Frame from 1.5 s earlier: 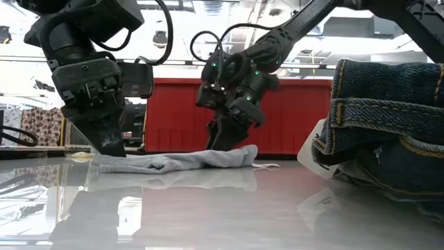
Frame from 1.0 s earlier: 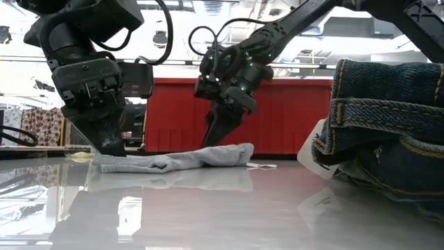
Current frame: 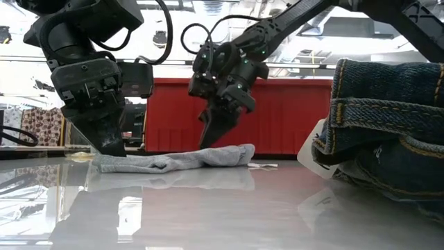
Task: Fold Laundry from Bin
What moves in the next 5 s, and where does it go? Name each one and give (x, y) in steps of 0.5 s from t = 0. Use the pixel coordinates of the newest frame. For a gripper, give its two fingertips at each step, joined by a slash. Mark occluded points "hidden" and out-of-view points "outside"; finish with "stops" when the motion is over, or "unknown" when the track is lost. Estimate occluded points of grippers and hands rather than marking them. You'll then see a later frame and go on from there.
light gray garment: (173, 160) (174, 160) (174, 160) (173, 160) (170, 159) (164, 158) (158, 157) (159, 158) (161, 158) (158, 159) (152, 160)
robot's left gripper: (107, 182)/(107, 182) (107, 182)/(107, 182) (107, 183)/(107, 183) (108, 182)/(108, 182) (108, 182)/(108, 182) (108, 182)/(108, 182) (109, 182)/(109, 182) (109, 182)/(109, 182) (108, 182)/(108, 182) (105, 175)/(105, 175) (145, 132)/(145, 132)
robot's right gripper: (197, 145)/(196, 145) (198, 129)/(195, 132) (202, 152)/(196, 155) (202, 152)/(202, 152) (191, 136)/(191, 136) (187, 149)/(187, 149) (175, 145)/(175, 145) (168, 116)/(166, 118) (190, 121)/(186, 126) (195, 162)/(193, 164) (194, 164)/(193, 166)

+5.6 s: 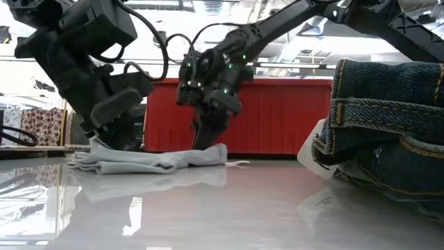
light gray garment: (148, 160) (153, 163) (162, 162) (162, 162) (163, 162) (168, 161) (170, 162) stops
robot's left gripper: (127, 176)/(127, 176) (151, 163)/(151, 163) (183, 138)/(183, 138) (203, 120)/(203, 120) (218, 111)/(218, 111) (213, 161)/(213, 161) (187, 175)/(187, 175) stops
robot's right gripper: (192, 150)/(189, 152) (225, 54)/(219, 66) outside/(313, 3) outside outside outside (308, 74)/(301, 79) (177, 48)/(174, 61) (190, 132)/(168, 121) (209, 188)/(185, 169) (202, 185)/(193, 177)

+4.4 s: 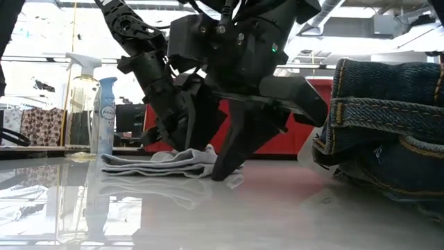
light gray garment: (171, 163) (172, 164) (173, 164) (173, 163) (174, 162) (175, 162) (179, 153) (181, 139) (172, 131) (166, 131) (162, 140)
robot's left gripper: (186, 174)/(186, 174) (186, 175)/(186, 175) (186, 174)/(186, 174) (191, 140)/(191, 140) (174, 120)/(174, 120) (171, 128)/(171, 128) (161, 162)/(161, 162) (157, 166)/(157, 166) (155, 168)/(155, 168) (154, 167)/(154, 167) (155, 163)/(155, 163)
robot's right gripper: (210, 188)/(185, 168) (203, 185)/(191, 175) (197, 179)/(196, 178) (195, 171)/(194, 170) (198, 170)/(197, 170) (201, 171)/(200, 170) (200, 170)/(199, 169) (182, 98)/(181, 98) (183, 108)/(183, 108) (171, 105)/(171, 105) (166, 134)/(166, 134)

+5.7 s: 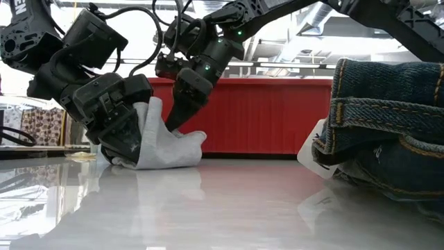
light gray garment: (160, 143) (160, 147) (160, 148) (159, 149) (155, 150) (152, 151) (156, 155) stops
robot's left gripper: (156, 162)/(156, 162) (156, 162)/(156, 162) (157, 162)/(157, 162) (159, 159)/(159, 159) (155, 146)/(155, 144) (121, 123)/(120, 114) (145, 62)/(144, 52) (159, 87)/(159, 79) (144, 149)/(146, 145) (134, 140)/(138, 134) (141, 123)/(144, 120)
robot's right gripper: (162, 129)/(163, 130) (179, 102)/(178, 106) (159, 110)/(159, 110) (159, 131)/(159, 132) (160, 154)/(160, 154) stops

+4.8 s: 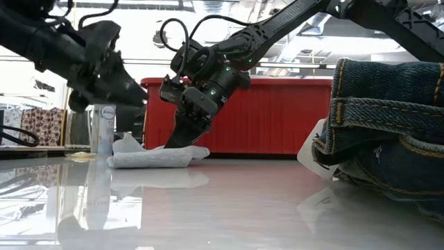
light gray garment: (156, 156) (157, 157) (160, 156) (160, 156) (159, 157) (159, 157) (157, 157) (169, 147) (201, 41) hidden hidden
robot's left gripper: (144, 102)/(148, 97) (132, 155)/(133, 155) (127, 165)/(127, 165) (127, 165)/(127, 165) (127, 165)/(127, 165) (130, 163)/(130, 163) (134, 109)/(135, 105) (115, 80)/(116, 75) (111, 84)/(113, 78) (112, 83)/(113, 77) (113, 81)/(115, 74)
robot's right gripper: (160, 154)/(160, 154) (160, 154)/(160, 154) (164, 136)/(165, 138) (171, 136)/(179, 141) (165, 153)/(176, 158) (173, 172)/(178, 173) (176, 173)/(177, 174) (175, 143)/(176, 143) (196, 39)/(196, 41) outside outside

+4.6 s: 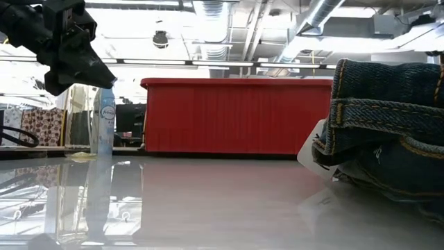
robot's left gripper: (112, 82)/(114, 76) (113, 81)/(115, 75) (113, 82)/(116, 75) (115, 80)/(118, 70) (113, 89)/(120, 75) (137, 33)/(138, 11) outside outside outside (217, 9)/(222, 3) (228, 23)/(233, 18)
robot's right gripper: outside outside outside outside outside (305, 30)/(311, 48) (267, 19)/(275, 27) (256, 40)/(264, 46) (250, 54)/(257, 57) (261, 42)/(269, 45) (264, 43)/(272, 45)

